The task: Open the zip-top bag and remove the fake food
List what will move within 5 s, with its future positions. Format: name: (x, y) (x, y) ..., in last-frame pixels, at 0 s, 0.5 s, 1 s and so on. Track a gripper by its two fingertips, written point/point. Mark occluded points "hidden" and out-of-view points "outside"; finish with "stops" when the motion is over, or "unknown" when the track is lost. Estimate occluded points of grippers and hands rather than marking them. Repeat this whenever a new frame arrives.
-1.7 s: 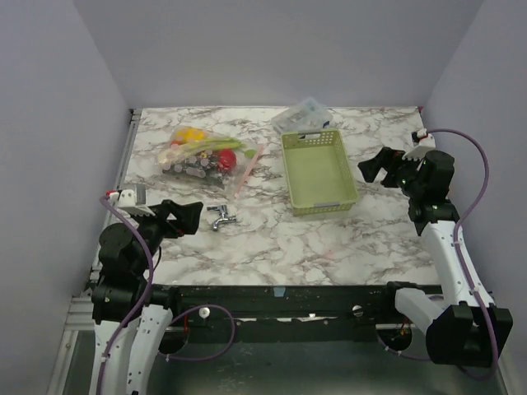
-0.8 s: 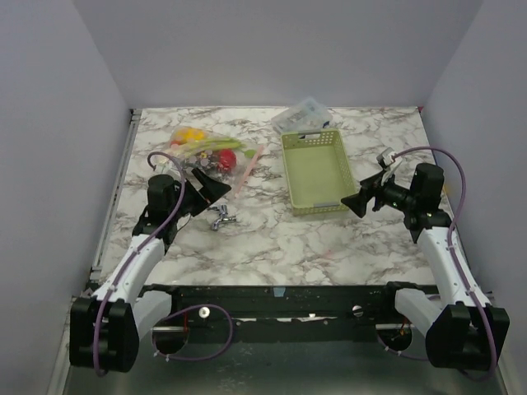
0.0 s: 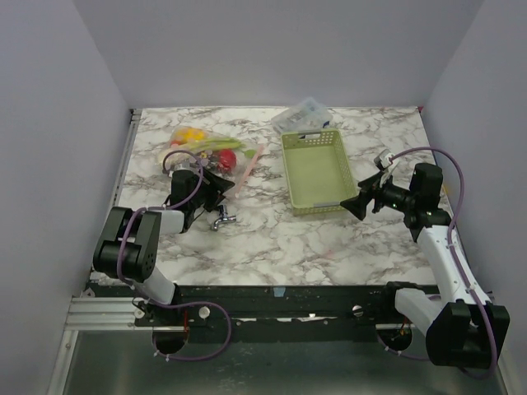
clear zip-top bag of fake food: (210, 158) (210, 157) (211, 157) (211, 156) (211, 157) (217, 151) (223, 151) (223, 176) (233, 197) (247, 219) (255, 221)
robot's left gripper: (224, 194)/(233, 183) (228, 191)/(232, 184) (232, 190)/(235, 182) (234, 193)/(237, 183) (233, 188)/(234, 186) (232, 171)/(232, 171) (218, 132)/(218, 132) (212, 146)/(212, 146) (224, 175)/(224, 175) (244, 193)/(244, 193) (252, 197)/(252, 197)
robot's right gripper: (341, 202)/(358, 184) (341, 202)/(358, 184) (341, 202)/(358, 184) (341, 202)/(358, 184) (341, 202)/(358, 184) (341, 202)/(358, 184) (340, 205)/(354, 185) (340, 220)/(342, 192) (313, 194)/(307, 158) (282, 194)/(273, 166) (279, 204)/(273, 185)

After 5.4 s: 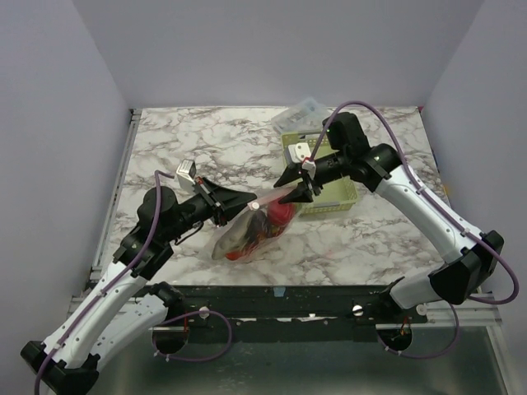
clear zip-top bag of fake food: (253, 225) (255, 225) (265, 220) (276, 215) (301, 210) (300, 214) (300, 216) (300, 217) (300, 219) stops
robot's left gripper: (255, 194)/(255, 194) (255, 195)/(255, 195) (251, 192)/(251, 192) (245, 206)/(241, 190) (229, 189)/(245, 213) (258, 188)/(271, 220) (277, 182)/(288, 207) (288, 191)/(291, 196) (290, 195)/(290, 195) (298, 194)/(298, 194) (300, 194)/(300, 194)
robot's right gripper: (278, 202)/(274, 188) (277, 203)/(274, 192) (275, 197)/(275, 196) (293, 192)/(293, 191) (308, 185)/(308, 185) (312, 192)/(312, 191) (312, 194)/(312, 194) (312, 195)/(312, 194) (315, 197)/(312, 175) (300, 194)/(293, 172) (297, 190)/(293, 178)

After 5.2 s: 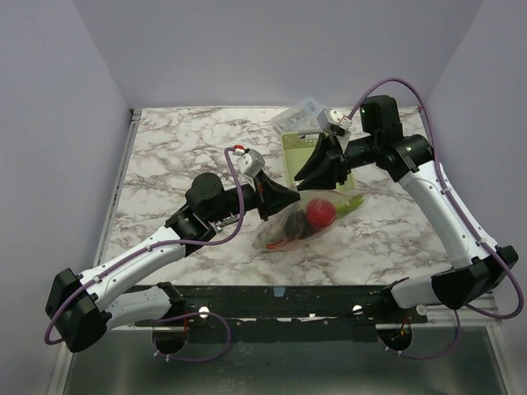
robot's left gripper: (300, 195)/(300, 195) (298, 195)/(298, 195) (293, 197)/(293, 197) (291, 199)/(291, 199) (288, 201)/(288, 201) (285, 204)/(285, 204) (282, 204)/(282, 204) (278, 203)/(278, 203) (276, 203)/(276, 203) (272, 205)/(272, 205) (266, 206)/(266, 206)
robot's right gripper: (297, 187)/(294, 180) (297, 188)/(297, 186) (304, 188)/(303, 187) (308, 191)/(308, 190) (318, 194)/(318, 192) (323, 196)/(323, 194) (330, 195)/(330, 193) (337, 190)/(337, 188) (343, 185)/(343, 184) (346, 183)/(347, 182) (349, 181)/(350, 180)

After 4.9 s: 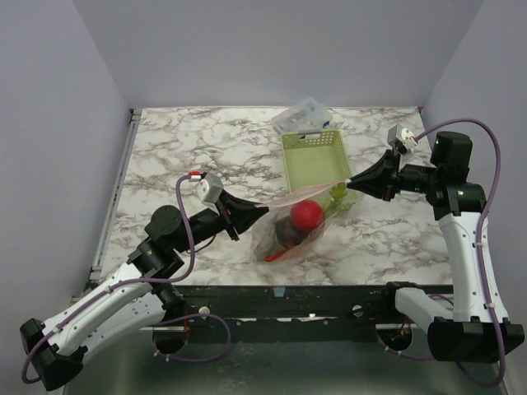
clear zip-top bag of fake food: (299, 221) (297, 221) (296, 221) (294, 220) (290, 217) (289, 214) (290, 217) (290, 219) (289, 221) (292, 220) (296, 218)
robot's left gripper: (267, 206)/(267, 206) (264, 207)/(264, 207) (261, 206)/(261, 206) (261, 205)/(261, 205) (275, 191)/(275, 191) (279, 192)/(279, 192) (281, 196)/(281, 196) (280, 200)/(280, 200) (278, 205)/(278, 205) (276, 206)/(278, 211) (261, 204)/(273, 225)
robot's right gripper: (349, 182)/(349, 180) (351, 180)/(351, 179) (352, 180)/(352, 179) (353, 180)/(354, 176) (351, 190)/(356, 168) (340, 187)/(343, 165) (329, 190)/(329, 174) (324, 191)/(324, 180) (316, 192)/(316, 190) (314, 190)/(314, 190) (309, 185)/(309, 184)

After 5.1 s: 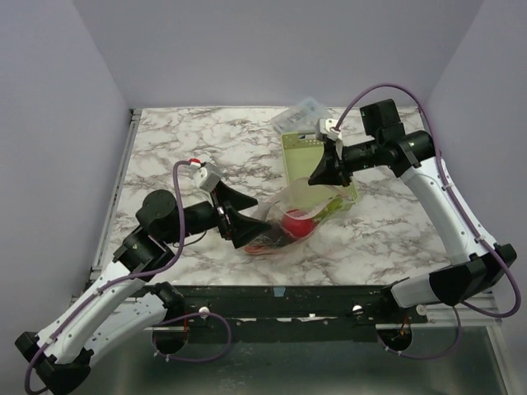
clear zip-top bag of fake food: (296, 217) (296, 214) (296, 215) (296, 215) (295, 215) (294, 215) (292, 216) (287, 218) (270, 205) (257, 196) (253, 197)
robot's left gripper: (258, 202)/(270, 223) (252, 169)/(272, 192) (280, 170)/(299, 188) (291, 178)/(302, 188) (299, 185)/(299, 185) (298, 189)/(298, 189) (299, 188)/(299, 188) (300, 187)/(300, 187) (281, 177)/(281, 177) (247, 148)/(247, 148) (236, 129)/(236, 129)
robot's right gripper: (308, 182)/(308, 181) (305, 178)/(305, 178) (305, 182)/(305, 182) (305, 183)/(305, 183) (306, 185)/(306, 184) (310, 194)/(309, 181) (318, 225)/(310, 200) (303, 229)/(300, 222) (293, 207)/(293, 207) (264, 172)/(264, 172) (262, 182)/(262, 182)

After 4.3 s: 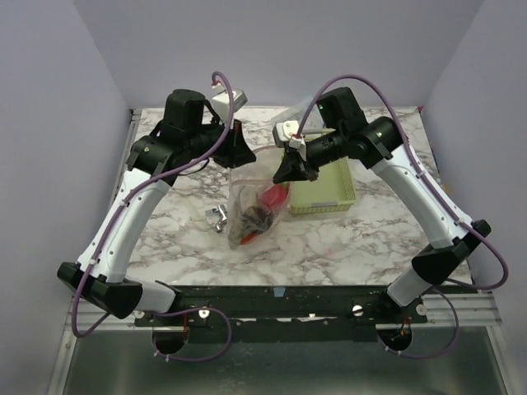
clear zip-top bag of fake food: (258, 196) (254, 196) (251, 197) (247, 197) (248, 199) (249, 200) (249, 197) (249, 194) (249, 192) (247, 190) (244, 188)
robot's left gripper: (256, 157)/(256, 157) (234, 127)/(234, 127) (241, 157)/(241, 157) (253, 171)/(253, 171) (258, 183)/(258, 183) (265, 190)/(265, 190) (263, 182)/(263, 182) (265, 173)/(265, 173) (263, 175)/(263, 175) (257, 169)/(257, 169) (260, 164)/(260, 164)
robot's right gripper: (273, 181)/(273, 181) (260, 172)/(260, 172) (270, 204)/(270, 204) (281, 219)/(281, 218) (282, 228)/(281, 222) (272, 213)/(271, 207) (270, 214)/(270, 208) (264, 200)/(268, 192) (261, 197)/(267, 189) (262, 193)/(270, 186) (258, 191)/(272, 182)

